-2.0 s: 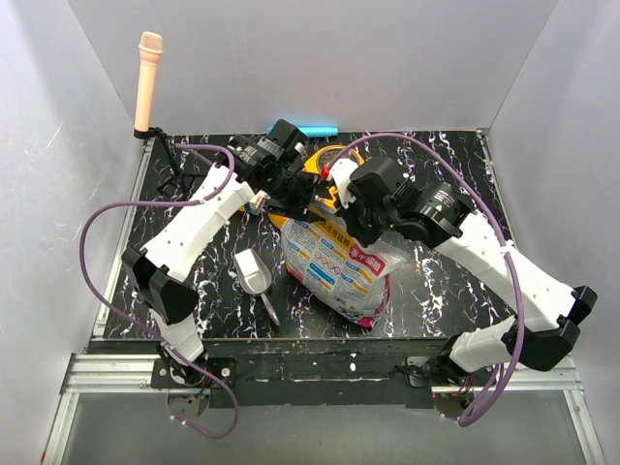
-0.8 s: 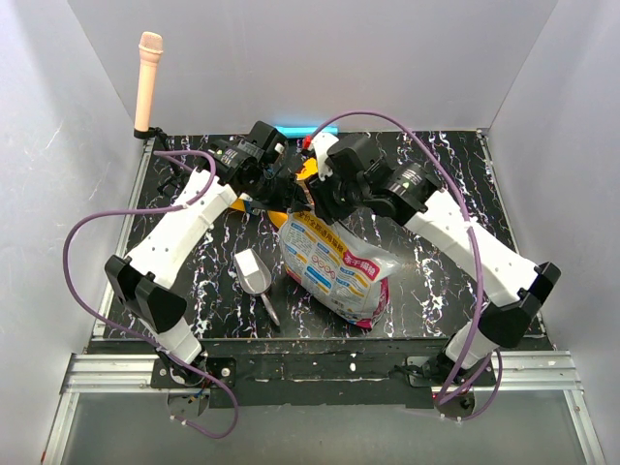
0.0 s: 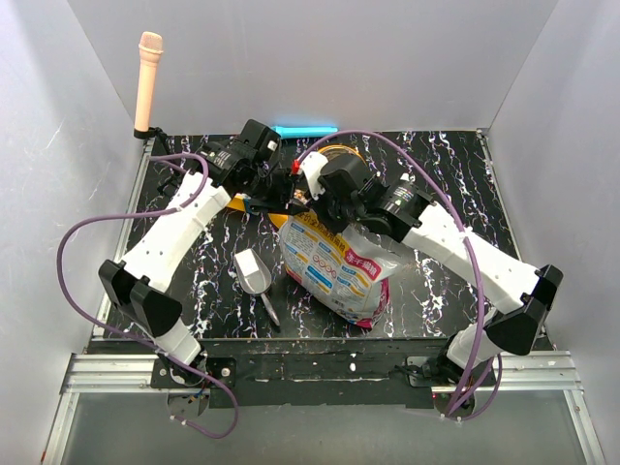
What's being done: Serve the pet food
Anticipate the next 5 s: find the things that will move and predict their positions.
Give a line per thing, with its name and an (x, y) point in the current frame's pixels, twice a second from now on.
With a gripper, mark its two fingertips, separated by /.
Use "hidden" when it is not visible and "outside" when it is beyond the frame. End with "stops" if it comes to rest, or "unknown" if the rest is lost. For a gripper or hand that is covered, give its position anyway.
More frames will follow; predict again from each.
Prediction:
robot's left gripper: (306, 209)/(309, 193) (304, 207)/(305, 204) (305, 203)/(305, 201) (305, 203)/(305, 201) (306, 203)/(307, 201) (305, 203)/(306, 201) (305, 202)/(305, 200) (305, 203)/(305, 200) (299, 200)/(302, 181) (302, 211)/(306, 185) (324, 243)/(332, 216)
robot's right gripper: (322, 217)/(322, 217) (324, 215)/(324, 215) (332, 216)/(332, 216) (334, 219)/(334, 218) (342, 224)/(342, 224) (358, 233)/(358, 233) (367, 239)/(367, 239) (377, 248)/(377, 248) (377, 258)/(384, 252) (364, 260)/(374, 249) (357, 252)/(357, 252)

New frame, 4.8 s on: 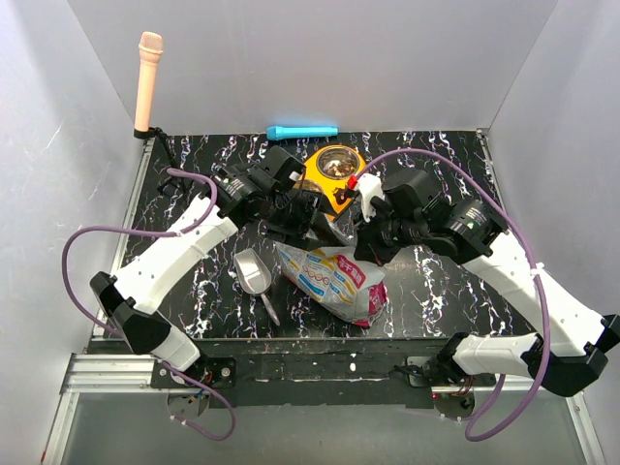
printed pet food bag: (333, 272) (334, 272) (334, 273) (334, 275) (332, 275) (329, 272) (331, 270) (328, 266) (319, 259) (313, 257) (311, 254)
robot's left gripper: (326, 242)/(334, 216) (319, 243)/(327, 213) (337, 263)/(349, 233) (340, 250)/(342, 247) (338, 248)/(339, 245) (329, 243)/(330, 241) (332, 236)/(332, 234) (322, 229)/(322, 227) (312, 218)/(312, 216) (305, 223)/(306, 221) (283, 206)/(285, 179)
robot's right gripper: (356, 253)/(356, 253) (358, 251)/(358, 251) (359, 252)/(359, 252) (354, 257)/(361, 246) (343, 249)/(348, 240) (338, 250)/(338, 250) (341, 250)/(341, 250) (341, 257)/(348, 250) (340, 244)/(348, 234) (322, 225)/(322, 225) (321, 228)/(321, 228)

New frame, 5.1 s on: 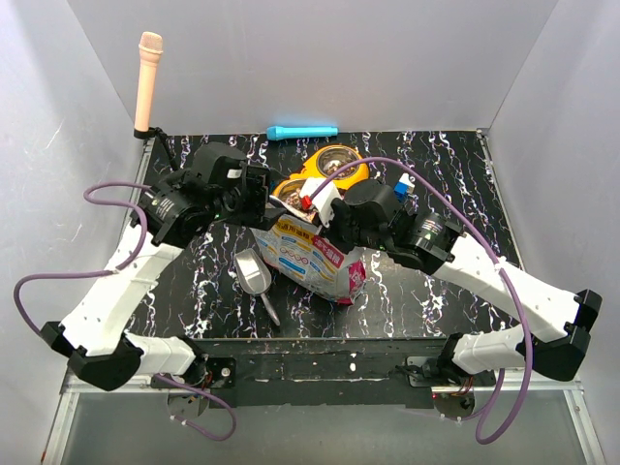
printed pet food bag: (311, 254) (311, 253) (311, 252) (310, 253) (308, 252) (327, 259) (347, 264) (352, 263) stops
robot's left gripper: (283, 208)/(285, 178) (276, 218)/(281, 185) (264, 214)/(271, 188) (269, 204)/(269, 202) (265, 201)/(280, 181) (248, 166)/(281, 176) (318, 192)/(326, 213) (319, 196)/(324, 221) (317, 211)/(321, 227) (318, 223)/(318, 224) (317, 224)/(318, 225)
robot's right gripper: (321, 228)/(321, 228) (321, 228)/(321, 228) (322, 229)/(322, 229) (309, 234)/(319, 215) (294, 218)/(294, 218) (315, 229)/(315, 229) (349, 229)/(349, 229) (347, 229)/(347, 229) (347, 229)/(347, 229) (336, 229)/(341, 223) (320, 222)/(323, 216)

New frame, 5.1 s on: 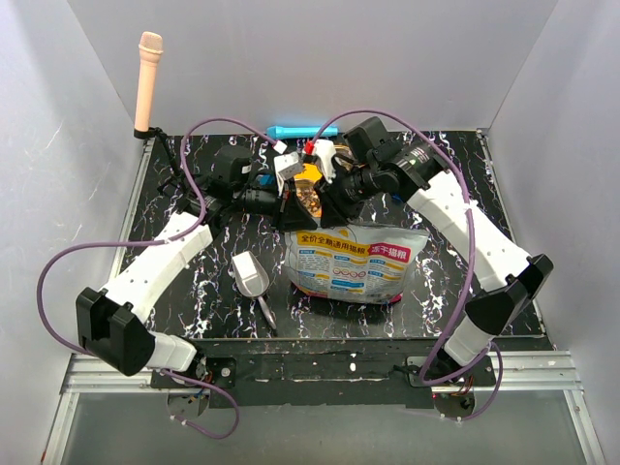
robot's left gripper: (317, 224)/(317, 225) (316, 224)/(317, 225) (320, 224)/(321, 231) (320, 225)/(321, 226) (318, 224)/(319, 225) (316, 220)/(317, 222) (316, 223)/(317, 225) (328, 219)/(331, 230) (340, 224)/(340, 225) stops
robot's right gripper: (321, 224)/(324, 219) (326, 227)/(326, 227) (323, 233)/(323, 233) (325, 232)/(325, 232) (348, 236)/(349, 234) (346, 231)/(346, 231) (353, 235)/(353, 235) (354, 239)/(354, 239) (356, 237)/(356, 237) (356, 239)/(356, 239) (369, 233)/(370, 232)

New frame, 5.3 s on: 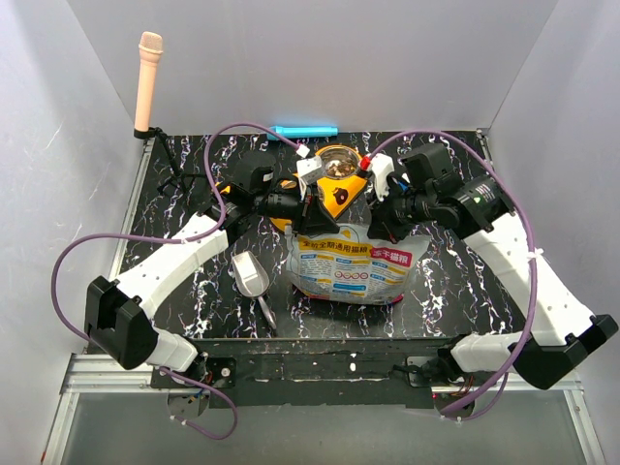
robot's left gripper: (338, 227)/(339, 228) (337, 227)/(337, 229) (336, 228)/(337, 229) (336, 228)/(337, 229) (335, 228)/(336, 229) (329, 217)/(332, 225) (329, 204)/(333, 215) (327, 197)/(332, 210) (349, 221)/(352, 233) (353, 234)/(354, 236) (347, 223)/(348, 224)
robot's right gripper: (371, 232)/(371, 232) (376, 235)/(376, 235) (382, 236)/(382, 236) (390, 237)/(390, 237) (391, 242)/(400, 233) (381, 245)/(392, 233) (374, 249)/(385, 235) (370, 249)/(382, 233) (369, 239)/(369, 239) (371, 237)/(371, 237) (361, 222)/(361, 222)

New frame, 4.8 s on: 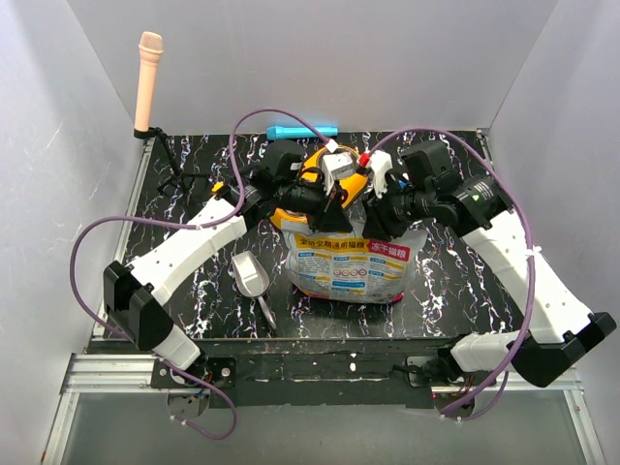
printed pet food bag: (351, 263) (344, 246) (340, 235) stops
robot's left gripper: (351, 226)/(352, 228) (337, 207)/(338, 208) (336, 188)/(339, 194) (324, 188)/(329, 199) (327, 199)/(327, 201) (327, 200)/(327, 202) (322, 196)/(325, 200) (312, 194)/(315, 198) (311, 193)/(312, 194) (311, 196)/(312, 197) (311, 198)/(312, 199)
robot's right gripper: (363, 234)/(368, 228) (354, 203)/(354, 203) (355, 188)/(355, 188) (355, 191)/(355, 191) (352, 198)/(353, 196) (328, 197)/(331, 192) (329, 195)/(329, 195) (330, 196)/(330, 196) (333, 190)/(333, 190) (345, 188)/(348, 185) (336, 200)/(341, 192)

